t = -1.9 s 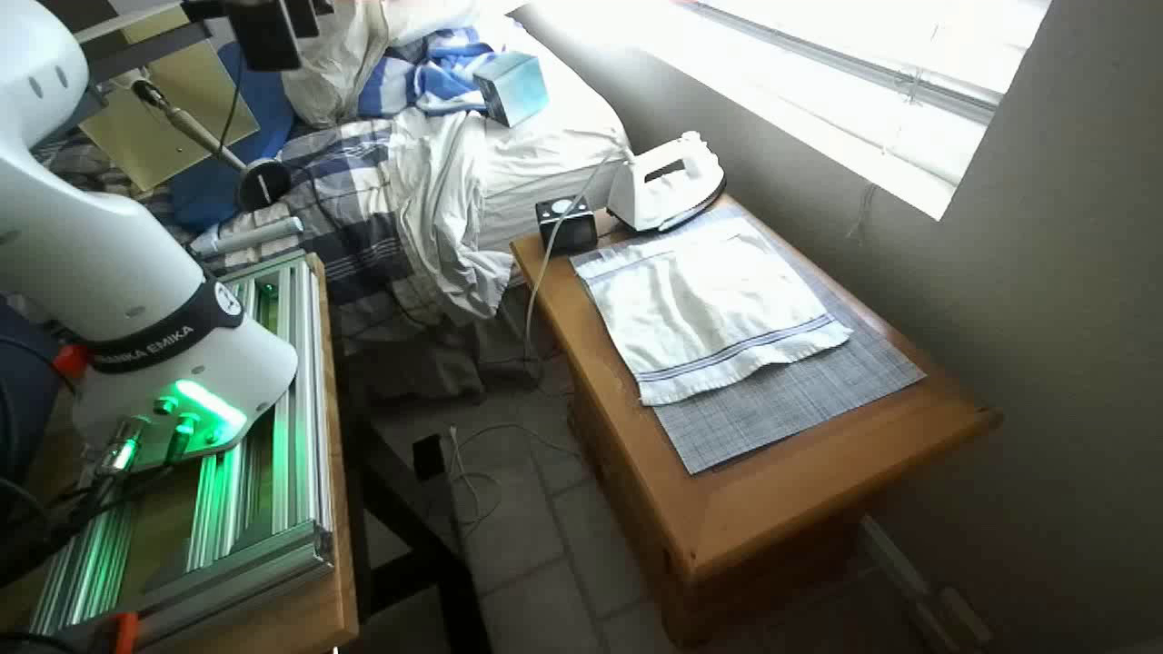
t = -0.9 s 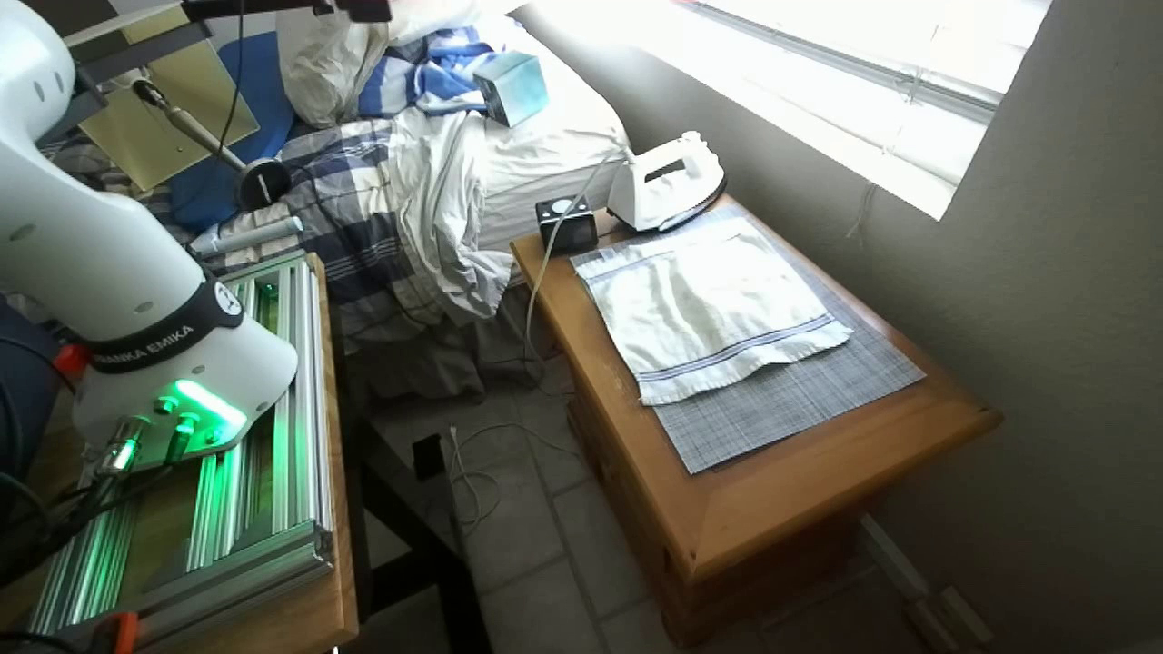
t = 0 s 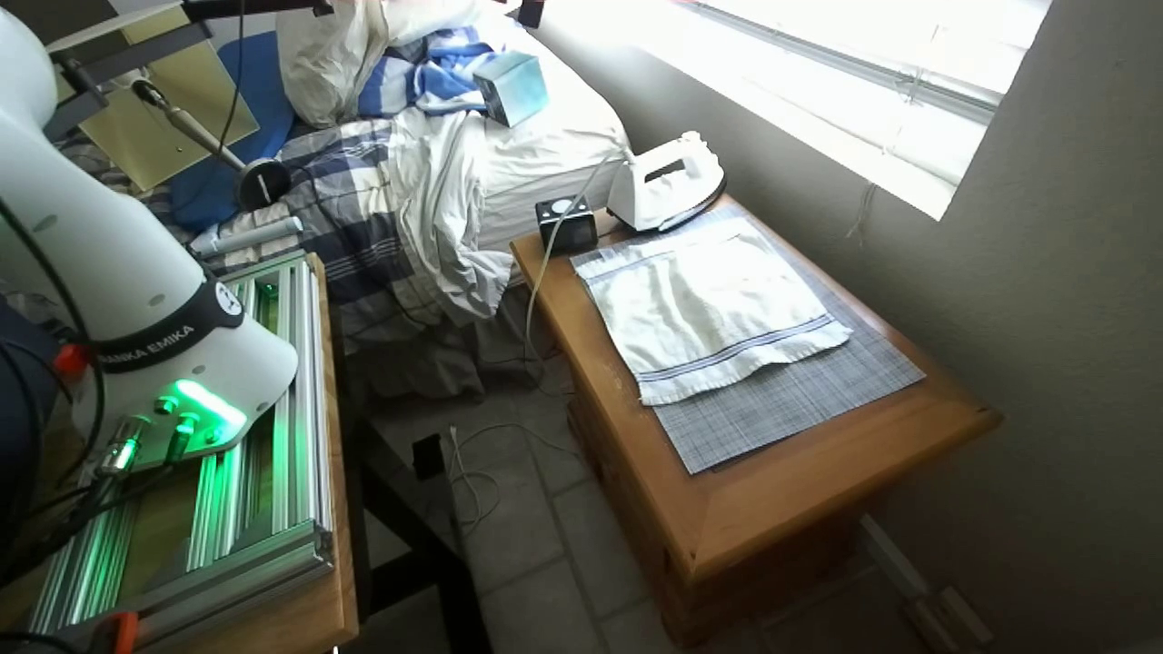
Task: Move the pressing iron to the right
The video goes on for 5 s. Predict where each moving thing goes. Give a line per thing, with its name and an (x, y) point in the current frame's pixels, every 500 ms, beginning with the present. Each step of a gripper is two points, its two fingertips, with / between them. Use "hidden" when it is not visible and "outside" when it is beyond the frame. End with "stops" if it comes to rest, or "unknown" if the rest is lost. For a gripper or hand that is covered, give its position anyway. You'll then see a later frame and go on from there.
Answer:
gripper: (529, 25)/(502, 4) (562, 26)/(535, 7) (563, 23)/(536, 4) (613, 34)/(583, 13) (635, 100)/(609, 73) (636, 125)/(611, 97) (636, 125)/(611, 97) (635, 128)/(613, 101) (655, 136)/(634, 113) (667, 143)/(644, 121) (676, 151)/(653, 132)

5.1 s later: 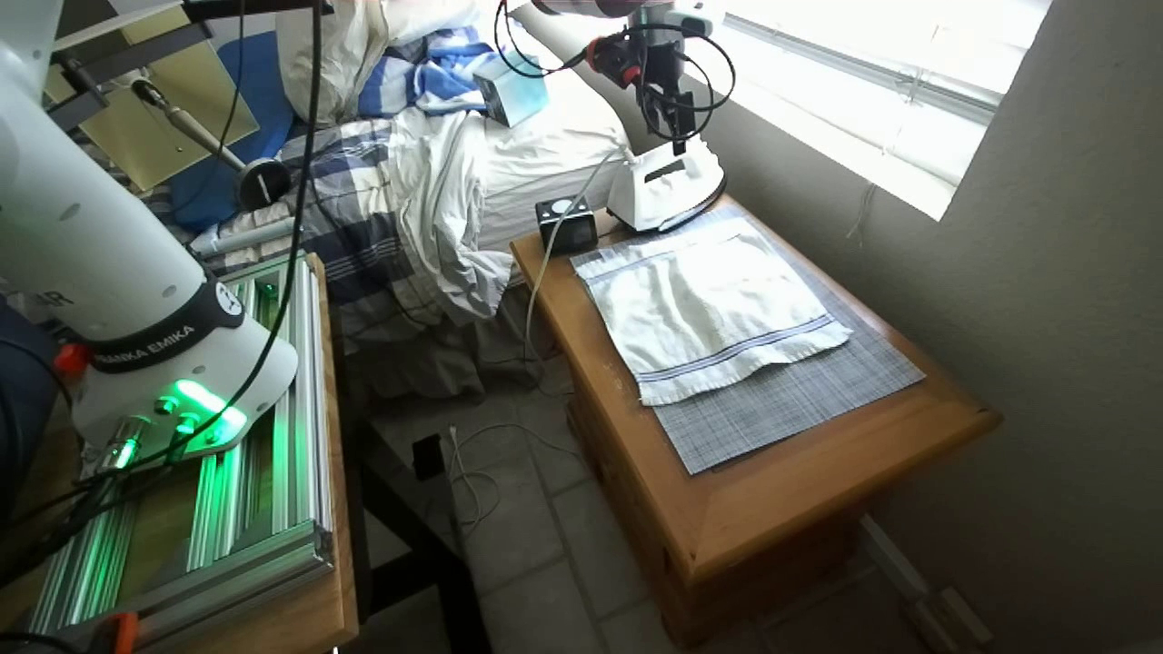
gripper: (678, 152)/(654, 133) (687, 155)/(662, 137) (689, 156)/(668, 142) (685, 156)/(672, 148) (685, 160)/(666, 148) (680, 161)/(669, 154) (680, 162)/(670, 155) (680, 162)/(670, 155) (680, 156)/(670, 150) (679, 139)/(669, 133) (685, 149)/(676, 142)

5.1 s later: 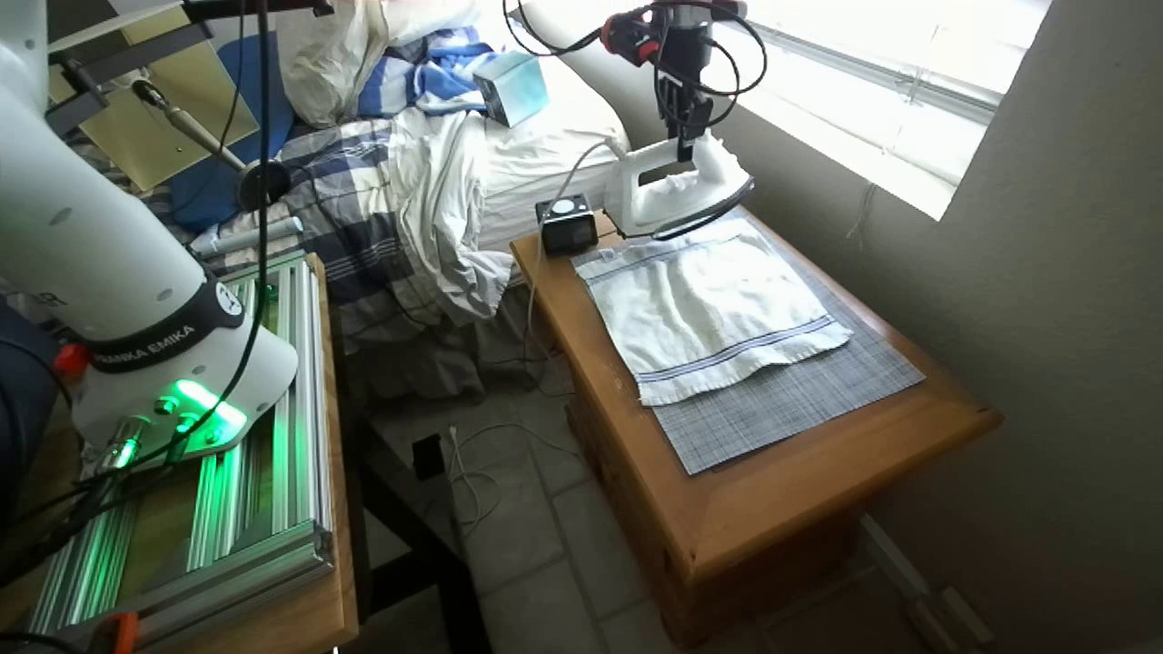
white pressing iron: (676, 191) (667, 211) (669, 211) (682, 231) (696, 250) (709, 270) (705, 285) (703, 288) (713, 301) (738, 332) (761, 372)
gripper: (685, 160)/(675, 152) (675, 184)/(667, 175) (675, 183)/(667, 175) (674, 198)/(666, 189) (695, 200)/(687, 190) (710, 234)/(703, 226) (702, 252)/(696, 244) (702, 252)/(696, 244) (697, 264)/(692, 256) (733, 295)/(726, 284) (776, 337)/(761, 321)

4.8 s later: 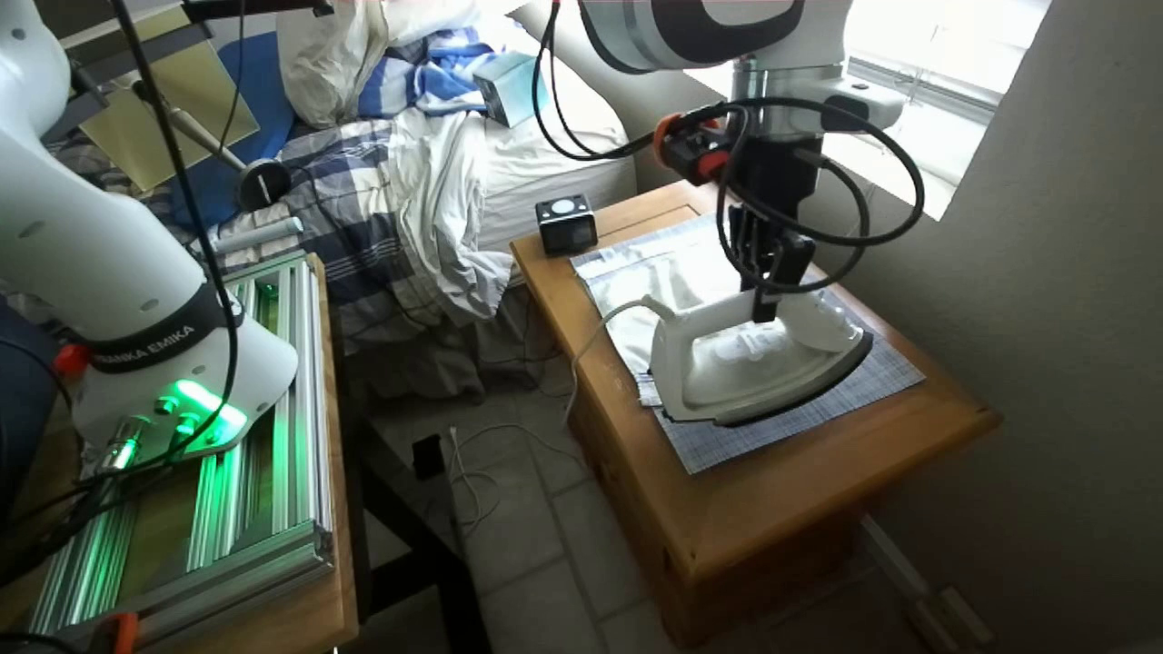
white pressing iron: (756, 358) (766, 390) (758, 381) (766, 384) (778, 394) (789, 400) stops
gripper: (763, 319)/(751, 305) (790, 351)/(770, 334) (782, 345)/(761, 327) (790, 352)/(770, 333) (801, 361)/(781, 341) (813, 368)/(793, 348) (822, 373)/(802, 353) (849, 366)/(815, 335) (841, 347)/(786, 298) (779, 272)/(734, 227) (704, 206)/(669, 171)

